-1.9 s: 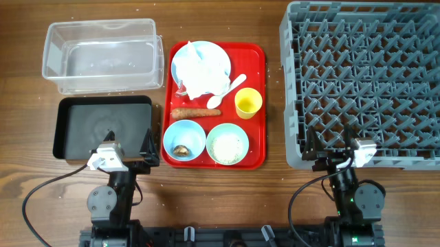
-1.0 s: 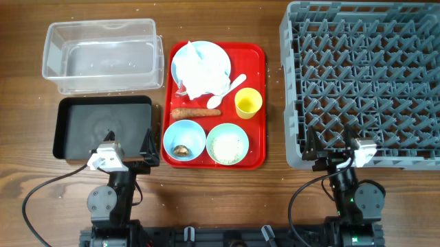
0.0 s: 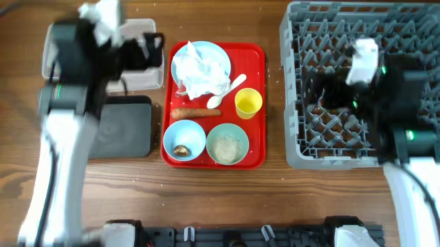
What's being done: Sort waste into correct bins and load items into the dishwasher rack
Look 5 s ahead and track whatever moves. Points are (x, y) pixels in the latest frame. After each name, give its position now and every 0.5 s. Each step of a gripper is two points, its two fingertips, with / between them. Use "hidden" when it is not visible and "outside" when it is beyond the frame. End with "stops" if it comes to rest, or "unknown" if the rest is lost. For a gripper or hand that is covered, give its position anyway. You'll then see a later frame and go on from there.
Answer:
crumpled white napkin: (201, 72) (174, 67) (147, 62) (120, 56) stops
yellow cup: (248, 103) (248, 103) (248, 103) (248, 103) (248, 103) (248, 103) (246, 103) (241, 61) (252, 40) (257, 38) (298, 79)
robot's left gripper: (125, 41)/(161, 40) (183, 73)/(210, 75) (128, 26)/(128, 26) (99, 44)/(129, 31) (184, 60)/(216, 60) (228, 89)/(247, 95) (234, 97)/(239, 98) (237, 68)/(237, 68) (242, 38)/(242, 38) (256, 46)/(256, 45) (248, 52)/(252, 50)
robot's right gripper: (303, 75)/(339, 71) (293, 78)/(324, 78) (293, 77)/(324, 78) (293, 77)/(324, 79) (293, 78)/(324, 81) (293, 82)/(324, 85) (294, 82)/(325, 86) (281, 67)/(307, 65) (258, 54)/(274, 40) (261, 44)/(267, 36) (288, 56)/(296, 56)

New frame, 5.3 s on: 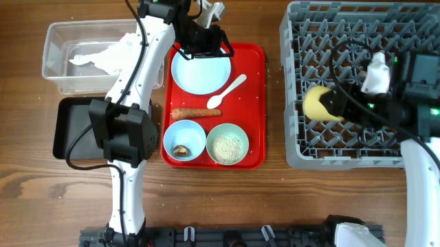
yellow cup: (322, 104) (319, 139) (312, 144) stops
carrot: (195, 113) (195, 113) (195, 113) (195, 113) (195, 113) (194, 115) (176, 100) (141, 106) (102, 131) hidden (96, 135)
light blue bowl: (184, 140) (184, 140) (184, 140) (184, 140) (184, 140) (187, 146) stops
robot's left gripper: (224, 54)/(233, 54) (203, 54)/(215, 56) (196, 62)/(212, 64) (177, 67)/(198, 68) (186, 102)/(199, 109) (199, 112)/(200, 114) (199, 88)/(201, 89) (112, 102)/(114, 100) (96, 131)/(110, 113) (155, 118)/(180, 116) (197, 150)/(211, 159)
robot's right gripper: (325, 100)/(343, 107) (314, 128)/(335, 133) (300, 102)/(328, 109) (254, 92)/(282, 92) (252, 90)/(282, 91) (252, 90)/(282, 91) (252, 90)/(282, 90) (252, 86)/(284, 85) (253, 86)/(285, 85) (254, 91)/(287, 90) (255, 93)/(288, 92)

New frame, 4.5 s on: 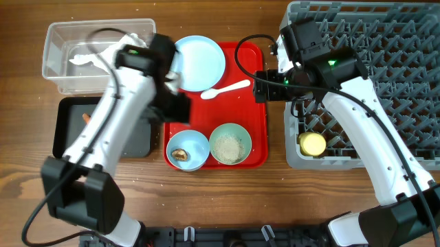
light blue bowl: (188, 150) (186, 146) (185, 143) (172, 129) (138, 108) (107, 100) (115, 105) (128, 105) (158, 107) (187, 108) (198, 108)
brown food scrap: (180, 155) hidden hidden hidden hidden hidden hidden (121, 143) stops
robot's left gripper: (161, 121)/(186, 121) (196, 151)/(209, 159) (200, 151)/(205, 155) (198, 141)/(198, 141) (135, 104)/(135, 104) (96, 90)/(96, 90) (104, 94)/(104, 94) (128, 80)/(128, 80) (211, 101)/(211, 101) (191, 98)/(199, 99) (128, 82)/(149, 72)
robot's right gripper: (254, 92)/(288, 90) (255, 93)/(288, 92) (256, 95)/(289, 93) (256, 96)/(290, 95) (256, 96)/(290, 95) (256, 95)/(289, 94) (256, 94)/(290, 92) (256, 94)/(291, 91) (256, 93)/(291, 89) (245, 71)/(278, 69) (213, 103)/(230, 103)

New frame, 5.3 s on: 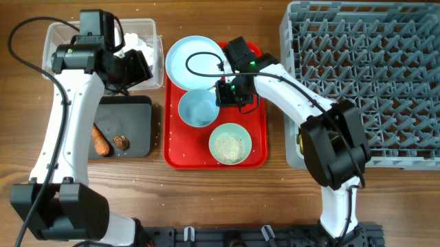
light blue bowl: (199, 108) (206, 100) (245, 75) (287, 48) (321, 27) (308, 40) hidden (306, 40) stops
green bowl: (230, 143) (230, 143) (230, 143) (230, 143) (230, 143) (230, 143) (230, 143) (230, 143) (229, 142) (226, 137) (219, 125)
white rice: (229, 148) (229, 148) (229, 148) (229, 148) (229, 148) (229, 148) (229, 148) (229, 148) (228, 148) (225, 142) (218, 131)
robot's left gripper: (128, 82)/(149, 72) (128, 81)/(149, 71) (123, 78)/(154, 63) (123, 77)/(154, 62) (122, 75)/(154, 60) (122, 74)/(154, 59) (132, 82)/(164, 71) (228, 127)/(250, 143) (246, 151)/(251, 155) (246, 149)/(246, 150) (239, 141)/(239, 141)
robot's right gripper: (218, 104)/(225, 104) (222, 103)/(223, 103) (341, 12)/(341, 12) (347, 10)/(347, 10) (316, 23)/(326, 17) (291, 32)/(313, 15) (268, 43)/(303, 29) (361, 34)/(396, 39) (363, 40)/(395, 46) (360, 43)/(391, 49) (360, 43)/(391, 49)

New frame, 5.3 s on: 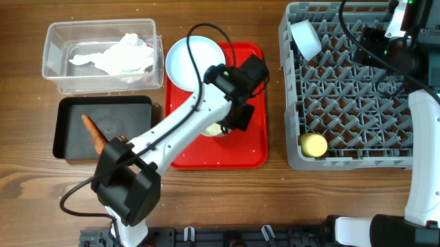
green bowl: (214, 117) (139, 104) (106, 102) (128, 115) (127, 115) (126, 115) (124, 115) (123, 119) (125, 112) (128, 98) (122, 92)
white rice: (214, 123) (137, 108) (101, 108) (124, 118) (125, 120) (124, 121) (122, 122) (121, 125) stops
robot's left gripper: (232, 122)/(232, 122) (148, 94)/(148, 94) (92, 93)/(92, 93) (91, 98)/(91, 98) (124, 110)/(128, 105) (129, 117)/(139, 116) (135, 122)/(147, 122) (141, 127)/(142, 127) (134, 106)/(134, 106) (122, 83)/(122, 83) (108, 75)/(108, 75)
robot's right gripper: (360, 43)/(391, 49) (360, 43)/(392, 49) (360, 45)/(391, 51) (359, 47)/(390, 53) (357, 50)/(388, 55) (356, 50)/(389, 56) (356, 50)/(390, 56) (356, 50)/(390, 56) (355, 52)/(389, 59) stops

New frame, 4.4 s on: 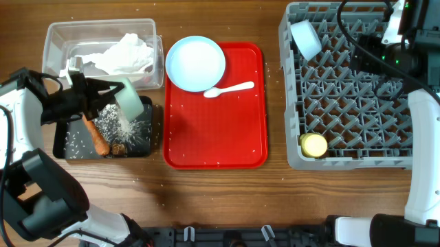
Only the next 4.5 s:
green bowl: (129, 99) (123, 93) (129, 85) (196, 96) (195, 99) (207, 110) (218, 118) (225, 117) (257, 96) (319, 71)
robot's left gripper: (123, 85)/(123, 85) (111, 75)/(111, 75) (112, 72)/(112, 72) (204, 96)/(204, 96) (190, 76)/(190, 76) (200, 95)/(231, 98) (91, 63)/(123, 42) (78, 65)/(110, 42) stops
robot's right gripper: (355, 53)/(389, 59) (354, 55)/(388, 61) (354, 56)/(388, 62) (353, 58)/(387, 65) (349, 59)/(383, 65) (329, 50)/(359, 55) (214, 121)/(234, 116) (228, 102)/(254, 95) (249, 111)/(249, 111) (370, 59)/(371, 59)

